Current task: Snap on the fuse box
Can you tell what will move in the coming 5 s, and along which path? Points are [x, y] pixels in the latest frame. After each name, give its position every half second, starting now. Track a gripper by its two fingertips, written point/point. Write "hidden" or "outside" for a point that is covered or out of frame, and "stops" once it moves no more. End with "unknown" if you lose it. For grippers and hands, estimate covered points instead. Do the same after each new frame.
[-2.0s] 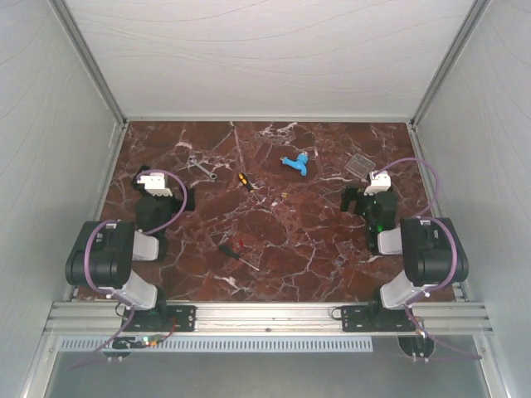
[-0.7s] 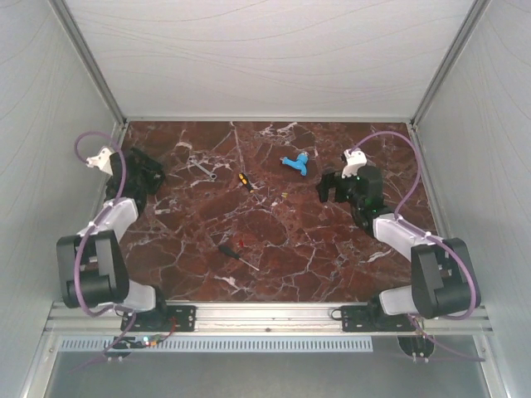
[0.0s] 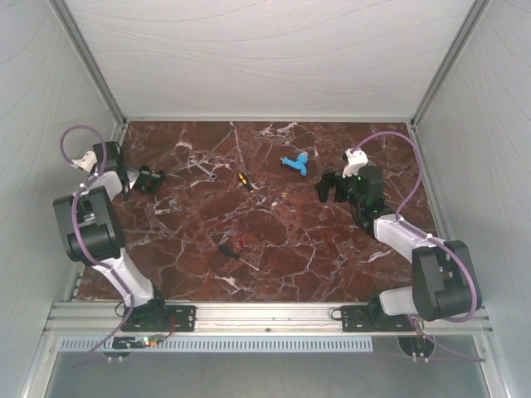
black fuse box: [149, 180] [149, 180] [150, 178] [185, 180] [236, 202] [270, 241] [279, 249] stops
robot's left gripper: [126, 191]/[133, 180] [129, 191]/[133, 184] [132, 186]/[133, 186] [164, 170]/[164, 170] [217, 196]/[217, 196] [255, 231]/[256, 231] [261, 238]/[272, 238] [223, 222]/[249, 217] [205, 225]/[231, 219] stops
robot's right gripper: [317, 185]/[342, 180] [316, 188]/[341, 182] [316, 190]/[341, 185] [319, 191]/[343, 188] [319, 202]/[343, 198] [313, 210]/[336, 207] [305, 213]/[328, 208] [318, 204]/[341, 203] [359, 184]/[379, 193] [358, 179]/[372, 185] [349, 192]/[362, 197]

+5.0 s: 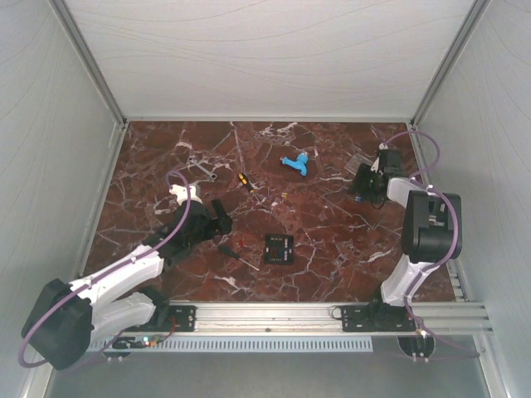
small blue fuse: [358, 199] [342, 202] [338, 204] [338, 206] [334, 210] hidden hidden hidden hidden hidden hidden
robot's left gripper: [205, 226]/[230, 219] [205, 225]/[230, 219] [205, 225]/[230, 218] [206, 225]/[231, 219] [206, 225]/[231, 219] [206, 226]/[231, 220] [206, 226]/[231, 220] [207, 226]/[232, 220] [231, 222]/[251, 220] [258, 219]/[268, 218] [269, 220]/[272, 219]
robot's right gripper: [348, 192]/[361, 198] [328, 201]/[342, 204] [329, 194]/[344, 195] [325, 202]/[338, 202] [322, 210]/[335, 210] [325, 211]/[336, 211] [329, 210]/[337, 211] [331, 213]/[336, 213] [302, 214]/[307, 213] [282, 218]/[286, 215] [273, 223]/[276, 220]

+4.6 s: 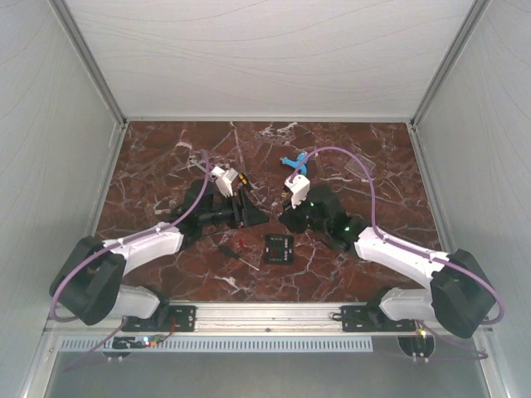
robot's left gripper: [261, 219]/[269, 218] [269, 221]/[272, 219] [271, 221]/[272, 220] [270, 220]/[270, 220] [262, 215]/[262, 215] [258, 211]/[258, 211] [258, 210]/[258, 210] [258, 211]/[258, 211] [257, 220]/[257, 217] [258, 228]/[265, 226] [263, 239]/[267, 239]
robot's right gripper: [280, 218]/[284, 215] [272, 224]/[276, 220] [271, 225]/[275, 221] [271, 220]/[278, 213] [271, 214]/[279, 211] [265, 211]/[269, 210] [261, 211]/[263, 210] [260, 211]/[261, 211] [273, 213]/[274, 213] [295, 220]/[296, 219] [296, 224]/[298, 223]

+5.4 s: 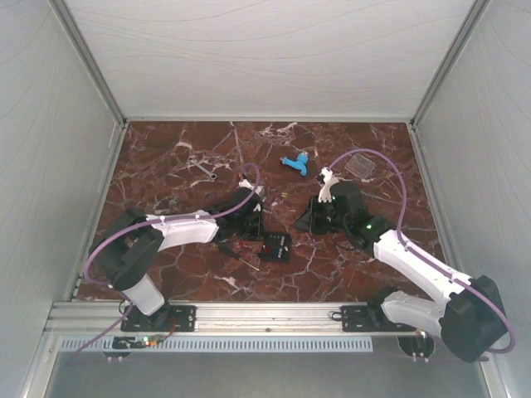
robot's left gripper: [264, 236]/[264, 236] [254, 236]/[255, 236] [251, 240]/[257, 238] [232, 241]/[245, 234] [224, 236]/[242, 229] [216, 234]/[237, 226] stops
robot's right gripper: [295, 224]/[296, 224] [280, 231]/[282, 231] [279, 239]/[281, 238] [273, 240]/[275, 239] [266, 239]/[268, 238] stops

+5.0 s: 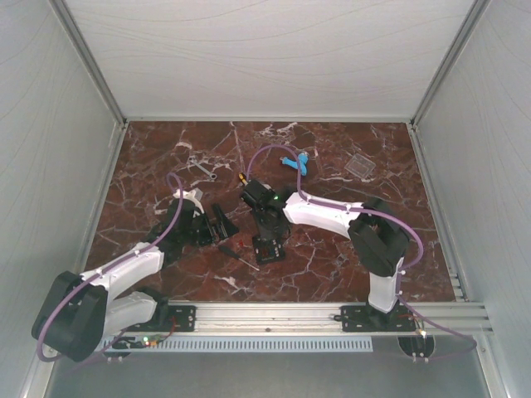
robot's left gripper: [217, 236]/[237, 229] [217, 236]/[238, 229] [217, 236]/[238, 229] [219, 237]/[239, 230] [220, 237]/[240, 230] [222, 239]/[241, 231] [222, 239]/[241, 231] [222, 239]/[241, 231] [221, 238]/[241, 231] [222, 238]/[241, 231] [233, 243]/[246, 236]

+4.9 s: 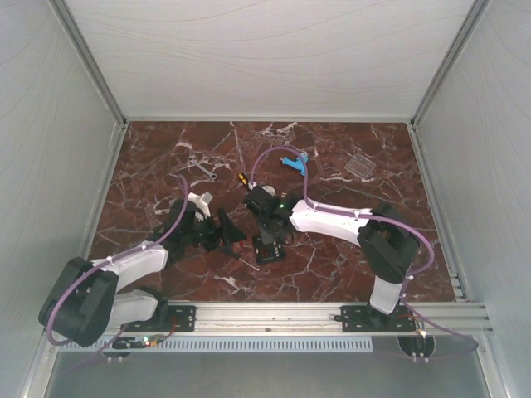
robot's left gripper: [232, 242]/[246, 236] [243, 255]/[253, 250] [255, 263]/[262, 260] [265, 259]/[273, 256] [252, 241]/[260, 237] [253, 236]/[260, 233] stops
robot's right gripper: [267, 241]/[271, 240] [270, 237]/[277, 236] [277, 239]/[284, 237] [279, 239]/[285, 237] [273, 236]/[277, 234] stops

